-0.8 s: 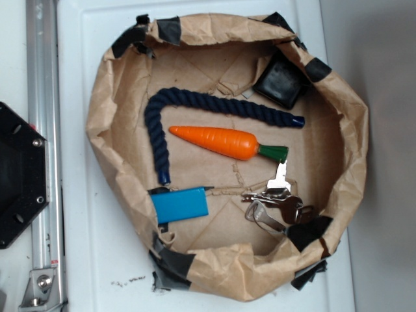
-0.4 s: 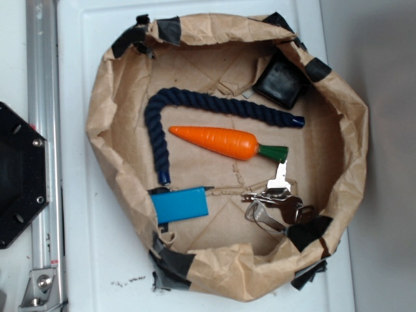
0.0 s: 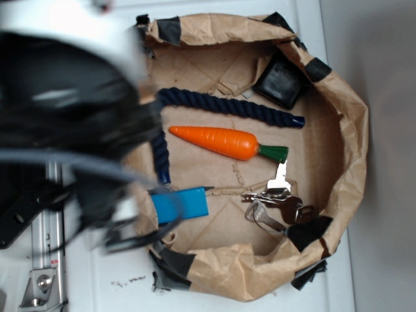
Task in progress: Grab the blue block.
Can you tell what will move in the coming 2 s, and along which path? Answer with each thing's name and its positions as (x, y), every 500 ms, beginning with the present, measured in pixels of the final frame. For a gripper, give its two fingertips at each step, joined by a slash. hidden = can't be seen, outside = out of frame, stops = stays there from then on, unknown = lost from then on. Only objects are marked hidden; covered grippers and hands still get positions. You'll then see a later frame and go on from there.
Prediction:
blue block: (180, 205) (180, 205) (180, 205) (182, 210) (183, 140)
black robot gripper: (124, 120)/(117, 175) (162, 132)/(156, 186) (185, 168)/(177, 216) (185, 189)/(181, 223) (183, 123)/(188, 153)

